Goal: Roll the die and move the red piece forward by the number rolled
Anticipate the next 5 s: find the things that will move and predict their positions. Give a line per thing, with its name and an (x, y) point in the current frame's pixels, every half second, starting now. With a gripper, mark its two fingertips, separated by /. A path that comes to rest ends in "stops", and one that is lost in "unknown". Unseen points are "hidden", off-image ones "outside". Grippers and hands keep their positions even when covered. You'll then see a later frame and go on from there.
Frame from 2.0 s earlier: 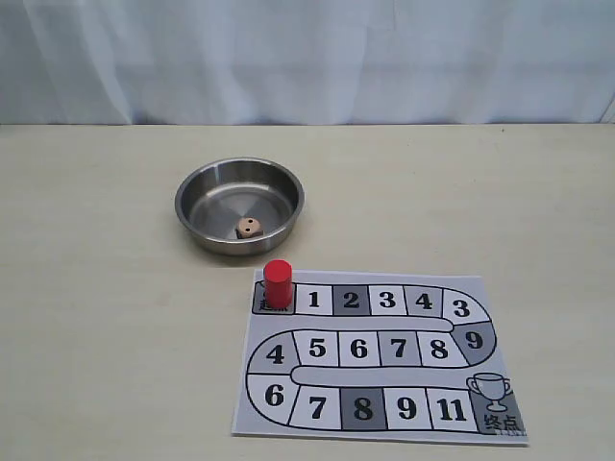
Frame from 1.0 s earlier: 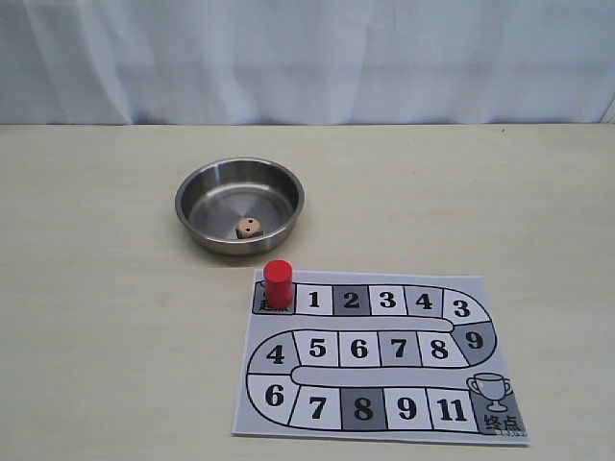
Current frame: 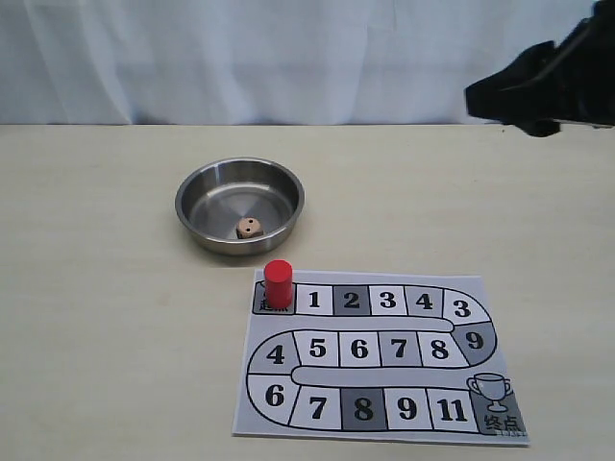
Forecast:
wooden die: (249, 229) (249, 229) (249, 229) (249, 229) (249, 229) (249, 229) (248, 228) (267, 212) (329, 164) (512, 215) (526, 242)
robot's right gripper: (472, 97)/(521, 81) (330, 129)/(370, 112) (242, 150)/(290, 132) (213, 175)/(260, 159) (214, 204)/(258, 191) (218, 227)/(262, 215) (222, 230)/(262, 218) (222, 200)/(246, 193) (304, 154)/(329, 144) (545, 230)/(574, 221) (519, 224)/(551, 221)

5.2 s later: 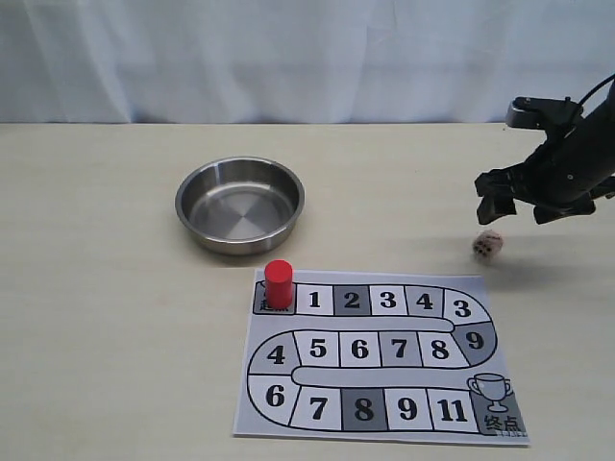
wooden die: (487, 246) (468, 251) (449, 256) (430, 261) stops
robot's right gripper: (483, 217)/(537, 217) (482, 216)/(538, 216) (511, 220)/(522, 220) (485, 250)/(489, 249) (456, 271)/(459, 270) (451, 283)/(454, 283) (450, 281)/(453, 280) (446, 248)/(449, 247) (307, 280)/(352, 259) (251, 278)/(294, 258) (253, 282)/(292, 260)

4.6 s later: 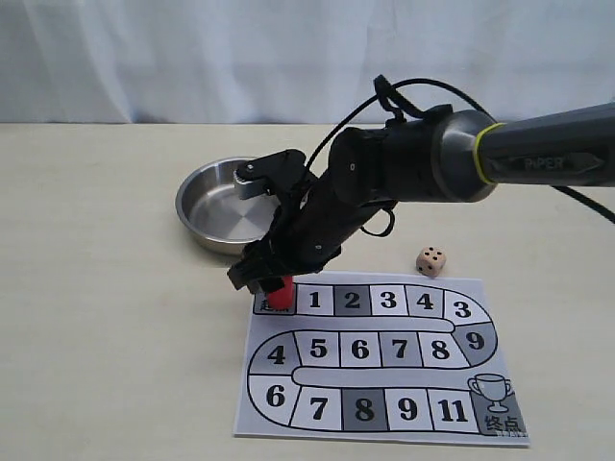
red cylindrical game piece: (279, 284) (279, 284) (281, 284) (295, 279) (308, 278) (317, 281) (354, 278) (376, 283) (394, 285) (408, 280) (428, 280)
robot's right gripper: (250, 288)/(293, 266) (253, 282)/(292, 260) (262, 288)/(288, 273) (278, 275)/(303, 257) (289, 287)/(313, 267) (291, 281)/(315, 263) (333, 288)/(356, 270) (349, 264)/(374, 247) (375, 291)/(400, 275) (405, 263)/(432, 249) (409, 284)/(438, 276)

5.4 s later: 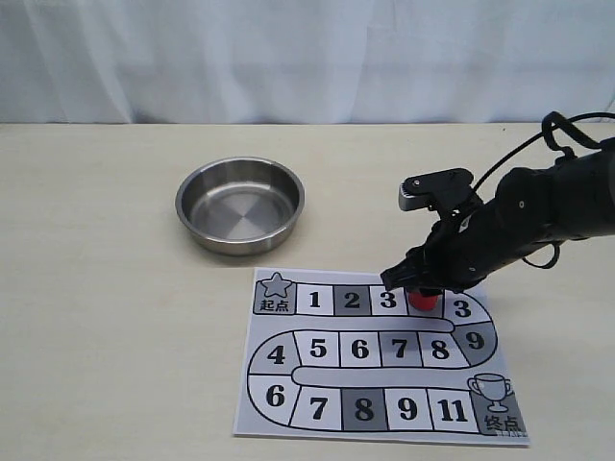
robot's right gripper: (408, 286)/(436, 277) (404, 279)/(440, 269) (440, 231)/(466, 228) (541, 236)/(545, 236) (561, 222)/(565, 221) outside outside outside outside outside outside

